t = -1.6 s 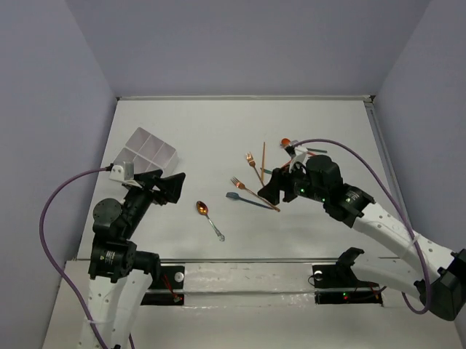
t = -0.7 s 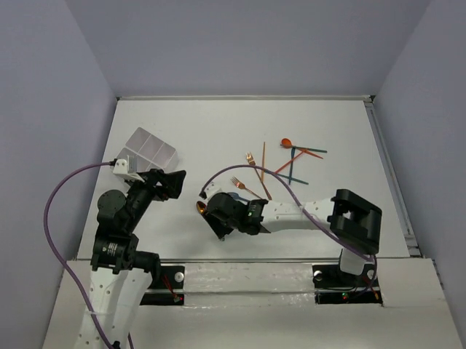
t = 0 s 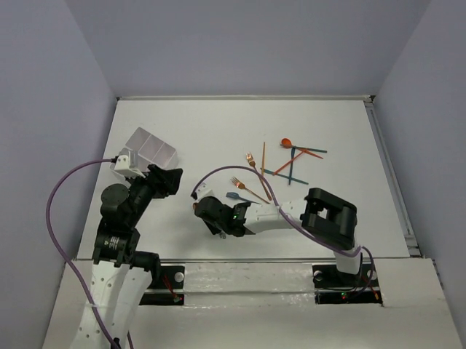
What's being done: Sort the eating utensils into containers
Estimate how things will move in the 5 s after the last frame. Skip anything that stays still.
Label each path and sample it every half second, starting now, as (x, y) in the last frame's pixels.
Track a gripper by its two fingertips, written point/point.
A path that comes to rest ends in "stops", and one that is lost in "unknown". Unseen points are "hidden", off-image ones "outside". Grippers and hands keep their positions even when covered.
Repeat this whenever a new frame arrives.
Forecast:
shiny copper spoon with silvery handle: (208, 218) (211, 213) (215, 209) (216, 206) (214, 203) (188, 165) (159, 151) hidden hidden hidden (143, 152)
robot's left gripper: (164, 170)/(181, 168) (181, 181)/(195, 178) (196, 188)/(207, 185) (199, 186)/(207, 184) (203, 186)/(203, 186) (174, 143)/(174, 143) (133, 133)/(133, 133) (126, 119)/(126, 119) (124, 112)/(124, 112) (137, 123)/(137, 123) (133, 126)/(149, 123)
robot's right gripper: (211, 220)/(211, 220) (218, 212)/(218, 212) (218, 208)/(218, 208) (217, 205)/(217, 205) (214, 206)/(219, 202) (228, 202)/(246, 188) (243, 206)/(263, 194) (241, 211)/(259, 197) (240, 211)/(258, 198) (241, 210)/(259, 197) (244, 207)/(262, 195)

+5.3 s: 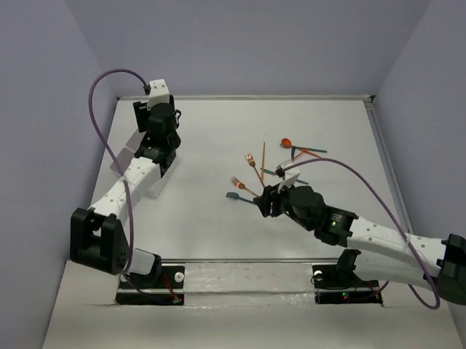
blue plastic fork: (248, 201) (248, 201) (248, 201) (249, 200) (247, 206) (232, 208) (224, 209) (218, 206) (191, 174) hidden hidden
robot's left gripper: (141, 113)/(159, 109) (173, 142)/(190, 140) (180, 182)/(194, 179) (182, 184)/(195, 180) (189, 192)/(200, 187) (202, 194)/(211, 188) (207, 190)/(213, 186) (214, 187)/(214, 187) (188, 148)/(188, 148) (121, 134)/(121, 134) (103, 133)/(103, 133)
robot's right gripper: (254, 197)/(265, 192) (250, 200)/(260, 195) (239, 203)/(247, 197) (242, 201)/(247, 197) (243, 203)/(243, 203) (225, 203)/(225, 203) (219, 206)/(219, 206) (218, 206)/(218, 206) (225, 203)/(235, 191) (239, 202)/(251, 191) (241, 202)/(253, 191)

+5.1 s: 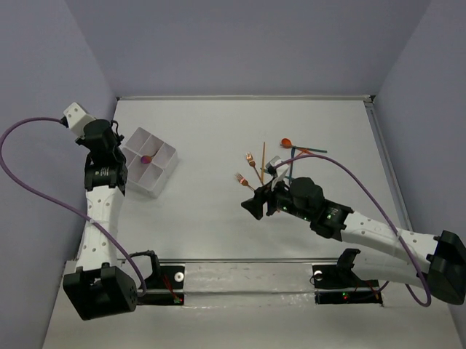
copper fork: (256, 192) (256, 192) (256, 192) (256, 192) (256, 192) (256, 192) (257, 192) (247, 194) (240, 190) (240, 196) (240, 196)
robot's left gripper: (102, 132)/(102, 132) (106, 124)/(106, 124) (109, 134)/(117, 128) (111, 130)/(128, 116) (157, 163)/(174, 158) (164, 163)/(180, 162) (168, 165)/(184, 164) (191, 173)/(205, 173) (211, 179)/(224, 177) (219, 171)/(226, 169) (225, 172)/(225, 172)
robot's right gripper: (241, 202)/(253, 191) (241, 203)/(253, 191) (242, 201)/(254, 190) (249, 201)/(261, 194) (258, 196)/(267, 192) (256, 191)/(264, 188) (255, 192)/(257, 191) (248, 197)/(248, 197) (238, 190)/(238, 190) (236, 195)/(236, 195) (236, 195)/(236, 194)

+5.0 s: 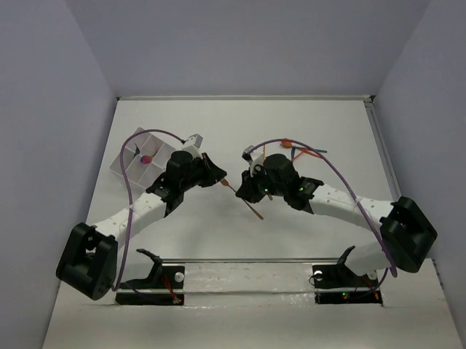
copper fork: (240, 196) (206, 164) hidden hidden hidden hidden hidden hidden hidden hidden hidden
copper fork: (258, 174) (258, 174) (258, 174) (258, 174) (258, 174) (258, 174) (258, 174) (258, 174) (258, 174) (251, 182) (247, 186)
robot's left gripper: (224, 172)/(224, 172) (183, 142)/(183, 142) (104, 142)/(104, 142) (87, 128)/(87, 128) (87, 124)/(87, 124) (94, 132)/(94, 132) (96, 142)/(109, 135) (105, 127)/(127, 115) (153, 159)/(172, 155) (159, 159)/(179, 159) (162, 158)/(181, 159)
robot's right gripper: (235, 195)/(236, 194) (236, 193)/(250, 180) (239, 189)/(257, 179) (239, 188)/(257, 178) (239, 188)/(257, 178) (239, 189)/(256, 179) (243, 190)/(259, 183) (259, 186)/(271, 183) (260, 186)/(270, 184) (258, 194)/(260, 193) (248, 203)/(255, 200)

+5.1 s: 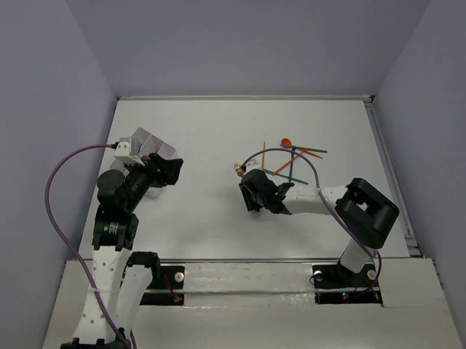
copper fork: (247, 186) (242, 187) (241, 184) (232, 181) (230, 187) (228, 189) (205, 177) (153, 150) hidden hidden hidden
robot's left gripper: (162, 159)/(181, 159) (163, 159)/(181, 159) (173, 164)/(188, 162) (201, 174)/(214, 172) (210, 173)/(220, 171) (214, 169)/(216, 169) (204, 157)/(204, 157) (127, 129)/(127, 129) (94, 134)/(94, 134) (81, 118)/(81, 118) (90, 132)/(90, 132)
robot's right gripper: (246, 203)/(254, 199) (242, 190)/(245, 189) (246, 191)/(246, 191) (235, 188)/(235, 188) (232, 192)/(232, 192) (230, 194)/(230, 194) (225, 199)/(238, 187) (231, 191)/(248, 181) stops

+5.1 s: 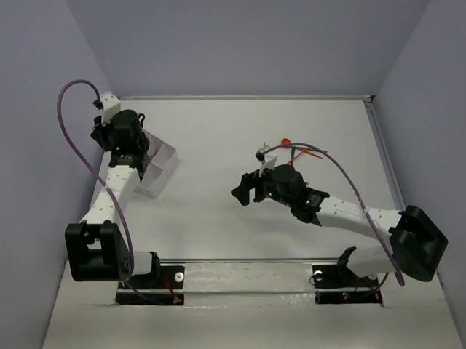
light orange chopstick: (263, 162) (263, 162) (263, 162) (263, 162) (263, 162) (259, 161) (230, 165) (205, 188) (203, 191) (193, 184) (180, 173)
robot's left gripper: (92, 134)/(92, 134) (87, 143)/(105, 131) (105, 117)/(128, 104) (157, 159)/(176, 158) (165, 164)/(183, 167) (169, 165)/(185, 167) (175, 167)/(188, 167) (180, 170)/(191, 168) (187, 171)/(191, 170) (187, 169)/(187, 169) (157, 138)/(157, 138)
robot's right gripper: (232, 190)/(248, 181) (240, 185)/(257, 179) (261, 175)/(272, 174) (264, 165)/(273, 165) (262, 162)/(268, 161) (265, 161)/(265, 161) (224, 165)/(224, 165) (205, 186)/(205, 186) (200, 191)/(200, 191) (199, 198)/(207, 191) (226, 203)/(239, 191)

